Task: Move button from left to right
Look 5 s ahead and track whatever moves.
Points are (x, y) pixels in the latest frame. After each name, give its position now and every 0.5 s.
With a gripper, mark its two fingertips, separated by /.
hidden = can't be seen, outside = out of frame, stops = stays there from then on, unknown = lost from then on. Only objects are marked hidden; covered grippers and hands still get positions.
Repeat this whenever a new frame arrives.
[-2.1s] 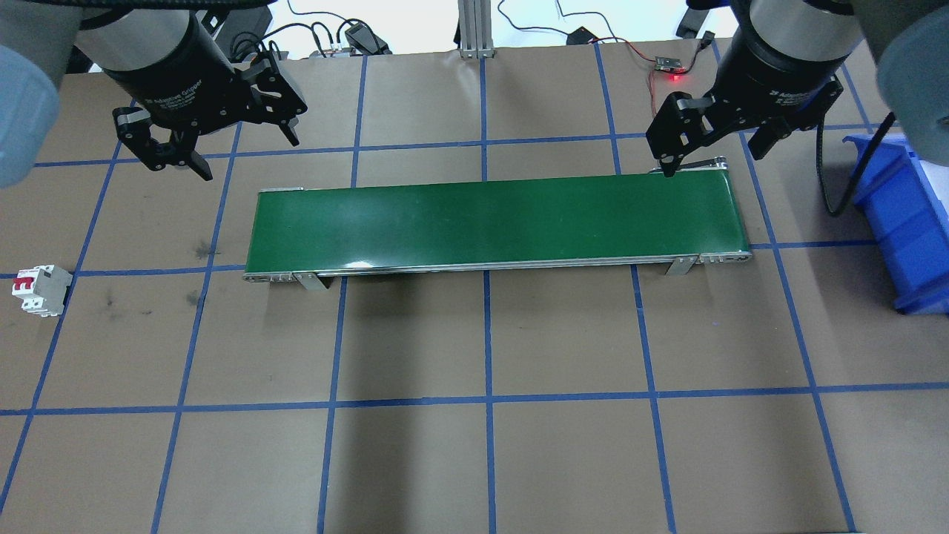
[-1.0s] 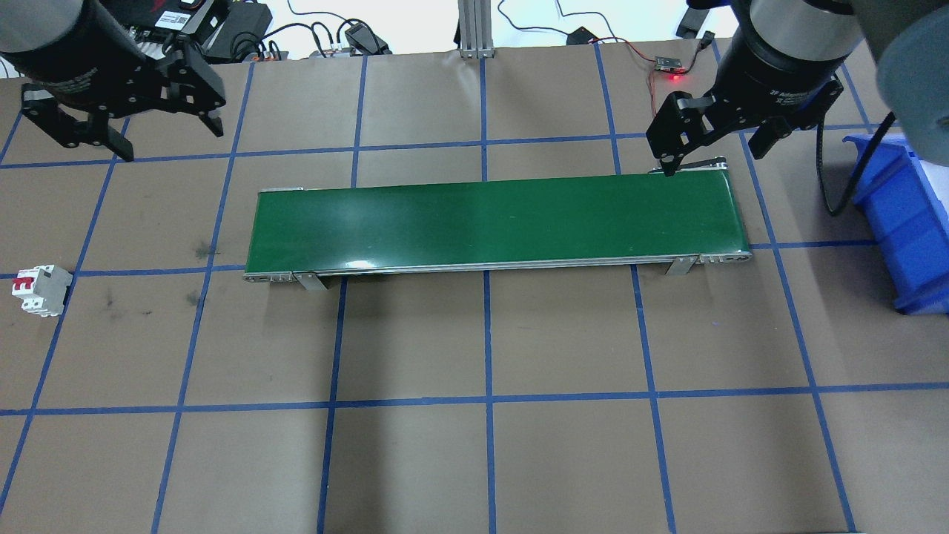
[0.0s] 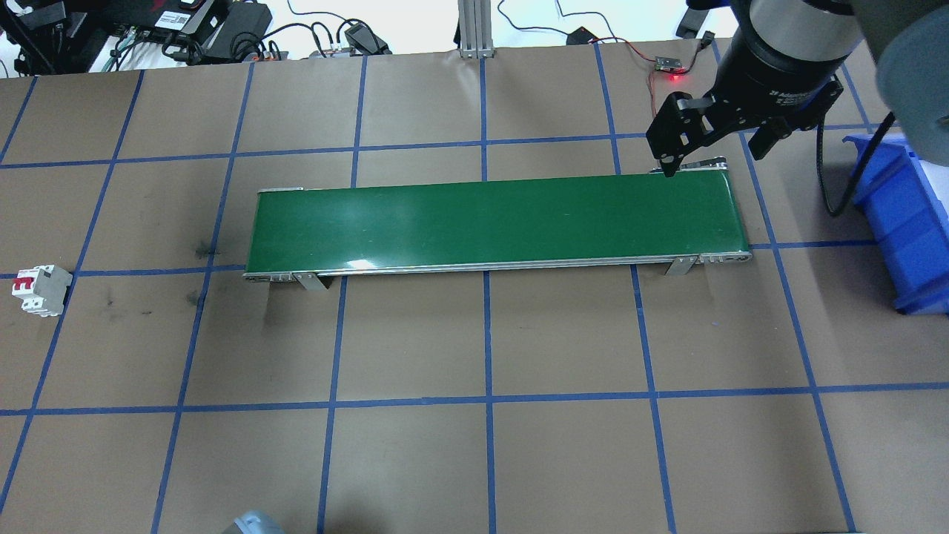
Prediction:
robot's left gripper: outside outside outside outside outside outside outside outside outside outside (4, 239)/(4, 239)

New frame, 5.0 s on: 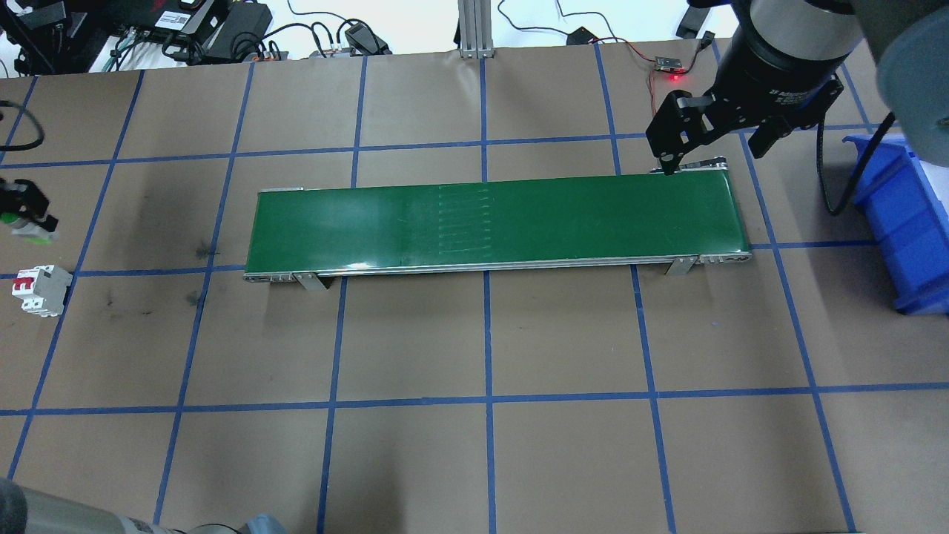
green push button with white body: (28, 228) (162, 192) (253, 207) (271, 219) (275, 221) (280, 223) hidden hidden (298, 217) (315, 214) (339, 212)
robot's left gripper: (21, 233)/(21, 233) (166, 192)/(166, 192) (257, 205)/(257, 205) (278, 217)/(278, 217) (279, 219)/(279, 219) (291, 221)/(291, 221) (281, 218)/(281, 218) (286, 209)/(286, 209) (298, 192)/(299, 239) stops

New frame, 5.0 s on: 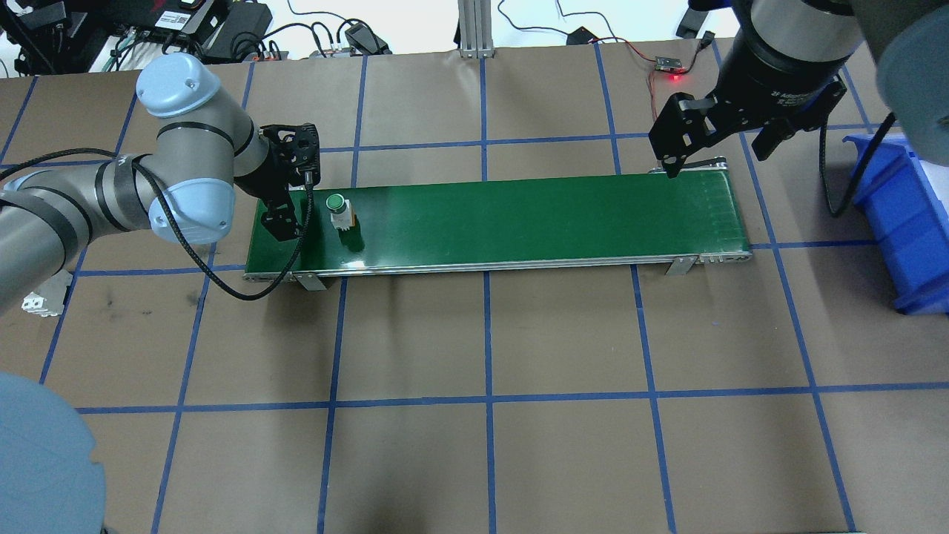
green push button with white body: (341, 212) (367, 211) (391, 210) (426, 209) (455, 207) (482, 206) (511, 204) (539, 203) (568, 201) (596, 200) (622, 199)
robot's left gripper: (299, 185)/(301, 232) (293, 177)/(300, 224) (271, 173)/(304, 209) (245, 174)/(300, 179) (225, 192)/(285, 183) (201, 139)/(272, 124) (187, 100)/(266, 85) (184, 96)/(265, 82) stops
robot's right gripper: (670, 169)/(756, 153) (666, 165)/(752, 150) (657, 158)/(741, 144) (658, 149)/(738, 136) (655, 149)/(730, 140) (629, 141)/(696, 135) (598, 133)/(659, 135) (564, 144)/(621, 151) (559, 161)/(612, 170) (572, 189)/(620, 194) (615, 210)/(615, 210)

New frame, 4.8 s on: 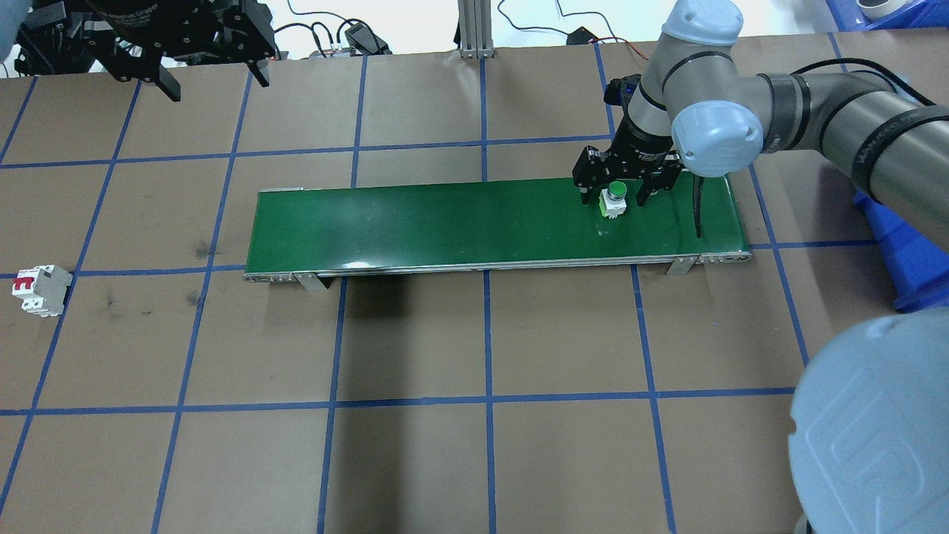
green push button with white body: (612, 199) (635, 200) (683, 177) (808, 156) (930, 157) hidden hidden hidden hidden hidden hidden
robot's right gripper: (600, 207)/(613, 207) (631, 209)/(631, 209) (658, 188)/(658, 188) (802, 160)/(802, 160) outside outside outside outside outside outside outside

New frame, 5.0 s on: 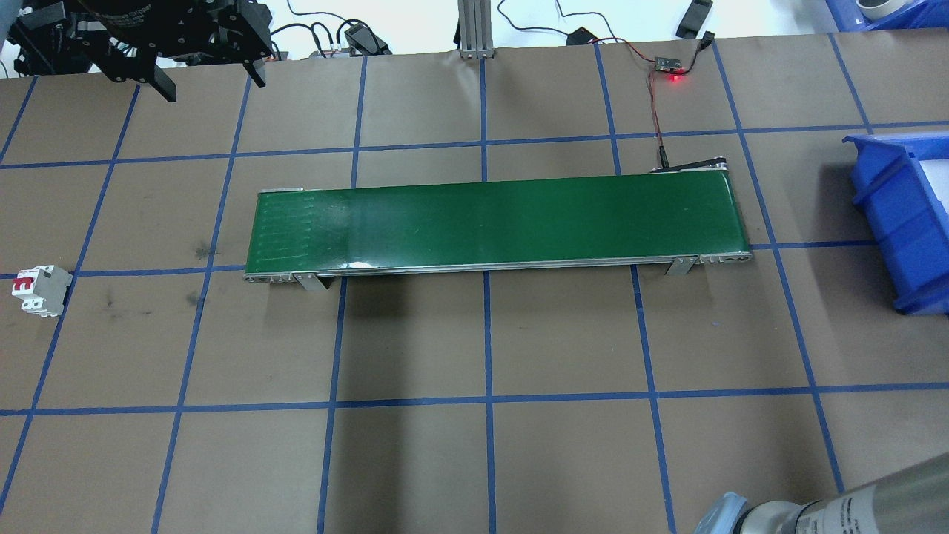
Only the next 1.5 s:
robot's right gripper: outside (921, 120)/outside (692, 115)/(778, 109) (629, 129)/(712, 123)

